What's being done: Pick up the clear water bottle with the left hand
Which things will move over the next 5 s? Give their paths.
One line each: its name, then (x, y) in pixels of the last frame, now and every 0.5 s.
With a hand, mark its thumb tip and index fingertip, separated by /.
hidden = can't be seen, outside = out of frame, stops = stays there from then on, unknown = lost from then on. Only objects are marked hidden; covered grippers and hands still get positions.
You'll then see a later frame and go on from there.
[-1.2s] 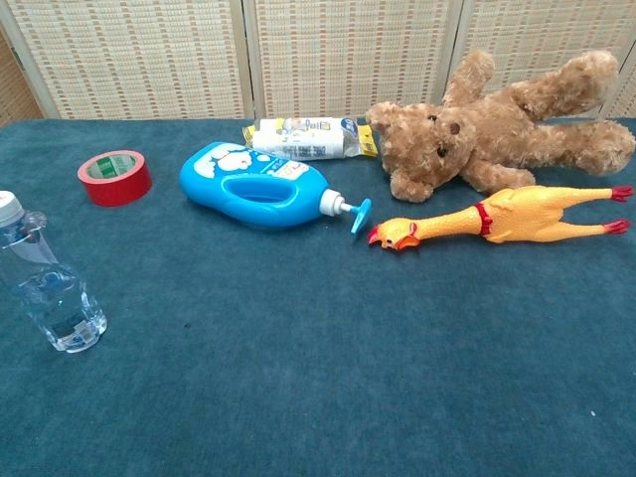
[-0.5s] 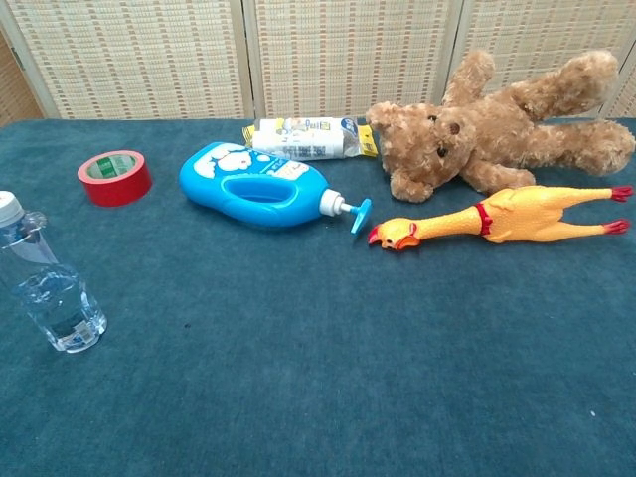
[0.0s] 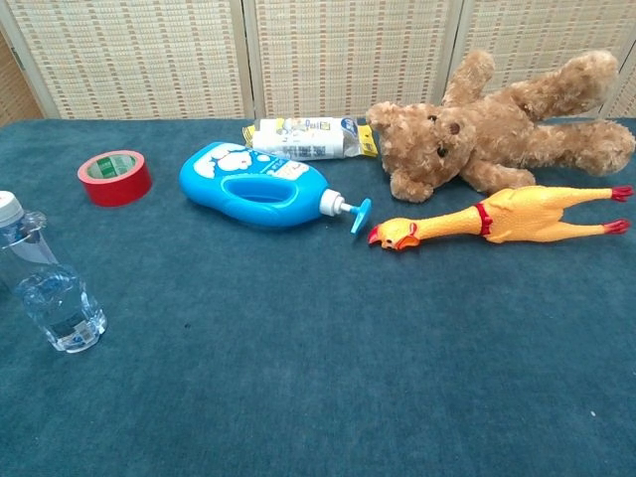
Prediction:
clear water bottle: (47, 279) (47, 279) (49, 277) (45, 263) (29, 205) (43, 154) (32, 150) (20, 157) (48, 163) (32, 125) (33, 138)
black five-fingered robot hand: outside (2, 289)/(44, 222) (38, 269)/(70, 216) (53, 241)/(74, 216) (47, 181)/(60, 167) (46, 114)/(59, 105) (26, 107)/(38, 97) (36, 132)/(43, 119) (37, 112)/(49, 106) (46, 96)/(54, 87) (59, 116)/(66, 106)

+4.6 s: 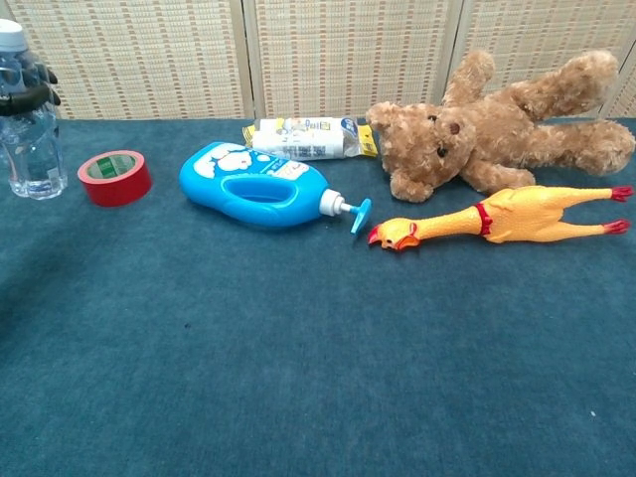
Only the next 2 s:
clear water bottle: (28, 115) (34, 144) (35, 159) (46, 189) (51, 208)
black five-fingered robot hand: (50, 91)/(57, 81) (61, 122)/(68, 112) (59, 136)/(65, 126) (67, 168)/(61, 132) (71, 183)/(58, 125)

